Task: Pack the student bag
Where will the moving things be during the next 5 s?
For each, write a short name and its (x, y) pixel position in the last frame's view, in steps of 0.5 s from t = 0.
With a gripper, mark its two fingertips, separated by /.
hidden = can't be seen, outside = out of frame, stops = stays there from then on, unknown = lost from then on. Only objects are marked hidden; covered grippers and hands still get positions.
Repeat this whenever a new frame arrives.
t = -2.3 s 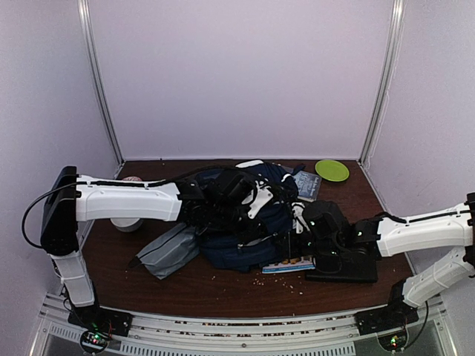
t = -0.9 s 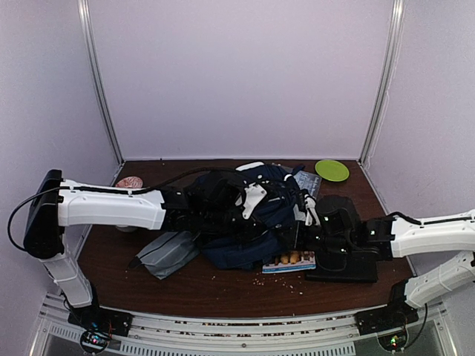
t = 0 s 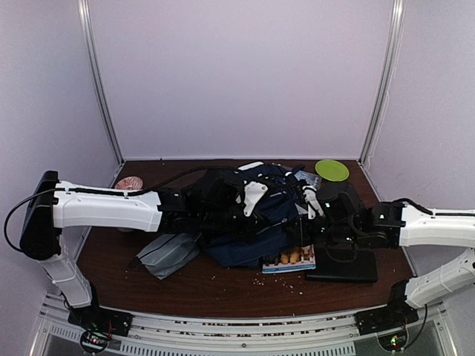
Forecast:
navy blue backpack: (246, 214) (244, 214) (241, 214) (238, 213) (237, 213) (236, 211) (235, 208) stops
robot's left gripper: (266, 221)/(266, 221) (253, 224)/(262, 234) (211, 236)/(230, 249) (213, 233)/(235, 244) (209, 241)/(231, 251) (207, 238)/(224, 243) (214, 206)/(224, 210) (218, 199)/(233, 214) (228, 216)/(239, 234) (224, 214)/(236, 233) (229, 211)/(242, 228)
robot's right gripper: (286, 227)/(287, 227) (285, 232)/(286, 232) (256, 237)/(256, 237) (250, 233)/(264, 233) (275, 219)/(290, 225) (273, 221)/(274, 221) (267, 207)/(268, 207) stops

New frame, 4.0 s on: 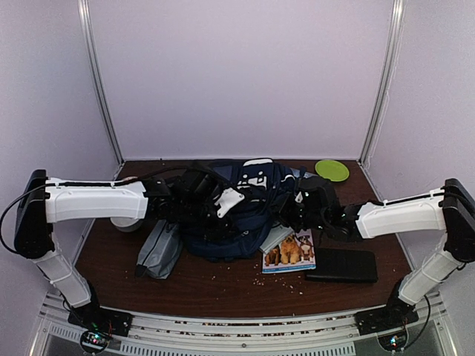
robot's left gripper: (228, 217)/(239, 235) (224, 214)/(236, 233) (230, 210)/(242, 227) (235, 214)/(246, 229) (234, 218)/(244, 232) (239, 223)/(239, 224) (243, 214)/(244, 214) (249, 208)/(250, 208) stops
robot's right gripper: (267, 208)/(268, 209) (267, 208)/(267, 209) (267, 208)/(268, 209) (268, 210)/(268, 210) (268, 210)/(268, 211) (263, 206)/(269, 211) (263, 202)/(271, 204) (250, 225)/(257, 227) (247, 224)/(255, 226) (247, 222)/(251, 223) (249, 222)/(249, 222)

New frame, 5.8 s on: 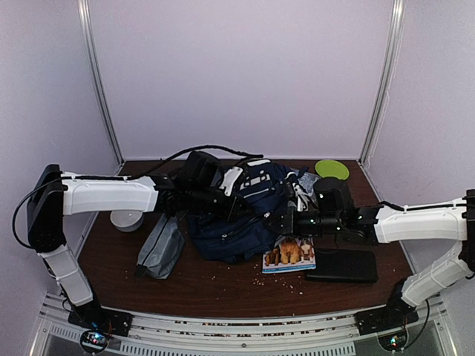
navy blue backpack: (235, 209) (233, 210) (232, 211) (231, 211) (230, 211) (230, 211) (230, 211) (230, 211) (230, 211) (230, 212) (228, 216)
robot's left gripper: (251, 211)/(251, 211) (233, 222)/(234, 222) (234, 220)/(234, 220) (235, 218)/(235, 218) (233, 217)/(233, 217) (233, 216)/(234, 216) (233, 217)/(234, 217) (233, 217)/(234, 217) (233, 217)/(234, 217) (233, 218)/(233, 218) (224, 219)/(224, 219)
robot's right gripper: (265, 224)/(265, 224) (278, 232)/(278, 232) (250, 234)/(270, 231) (239, 229)/(258, 227) (269, 223)/(283, 222) (256, 229)/(268, 227) (245, 230)/(256, 228) (251, 234)/(259, 232) (254, 234)/(255, 234) (272, 231)/(273, 231) (283, 224)/(284, 224)

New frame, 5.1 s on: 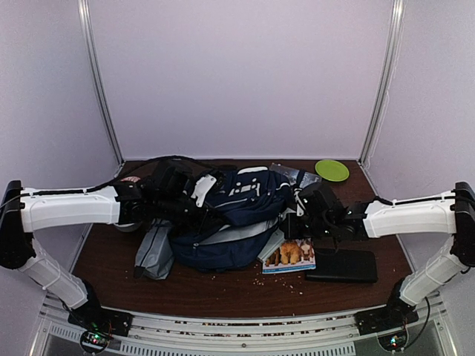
navy blue backpack: (227, 217) (231, 216) (239, 215) (239, 215) (238, 215) (238, 215) (238, 215) (240, 214) (244, 214) stops
robot's left gripper: (223, 220)/(224, 220) (237, 218)/(238, 219) (242, 195)/(261, 205) (187, 221)/(210, 232) (168, 226)/(192, 233) (169, 228)/(193, 235) (172, 227)/(196, 234) (184, 228)/(206, 235) (221, 221)/(239, 226) (223, 236)/(239, 239) (221, 239)/(238, 242)
robot's right gripper: (281, 226)/(282, 226) (289, 218)/(304, 222) (296, 221)/(310, 226) (251, 220)/(268, 212) (241, 247)/(252, 231) (243, 244)/(250, 231) (244, 244)/(249, 235) (255, 221)/(255, 221) (253, 221)/(254, 221) (248, 222)/(249, 221) (245, 223)/(246, 222)

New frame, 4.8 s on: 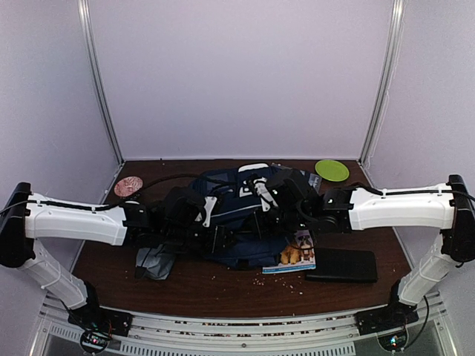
navy blue backpack: (244, 215) (244, 215) (244, 216) (245, 215) (247, 215) (253, 217) (260, 218) stops
robot's left gripper: (221, 238)/(238, 242) (224, 239)/(234, 241) (229, 239)/(229, 239) (220, 230)/(220, 230) (218, 233)/(218, 233) (229, 234)/(229, 234) (246, 238)/(246, 238) (253, 240)/(253, 240) stops
robot's right gripper: (246, 222)/(246, 222) (244, 224)/(245, 224) (246, 224)/(247, 224) (259, 221)/(260, 221) (265, 225)/(265, 225) (275, 225)/(276, 225) (283, 239)/(284, 239) (278, 233)/(293, 222) (260, 258)/(273, 242) (261, 259)/(265, 254) (262, 267)/(263, 265)

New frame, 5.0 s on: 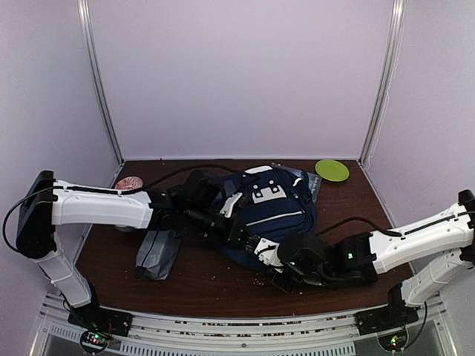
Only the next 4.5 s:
navy blue backpack: (262, 220) (262, 220) (260, 222) (263, 224) (264, 225) (263, 227) (263, 228) (263, 228) (258, 222) (236, 208)
robot's left gripper: (256, 242)/(256, 242) (256, 243)/(256, 243) (230, 247)/(230, 247) (216, 248)/(216, 248) (201, 241)/(221, 250) (208, 195)/(230, 215) (273, 216)/(287, 245) (283, 230)/(295, 256) (275, 224)/(275, 225) (230, 166)/(230, 166)
robot's right gripper: (263, 267)/(264, 265) (265, 267)/(267, 265) (268, 269)/(269, 267) (284, 271)/(286, 270) (287, 278)/(293, 271) (292, 222)/(313, 217) (327, 211)/(346, 222) (325, 221)/(341, 233) (318, 216)/(334, 227) (288, 205)/(304, 213)

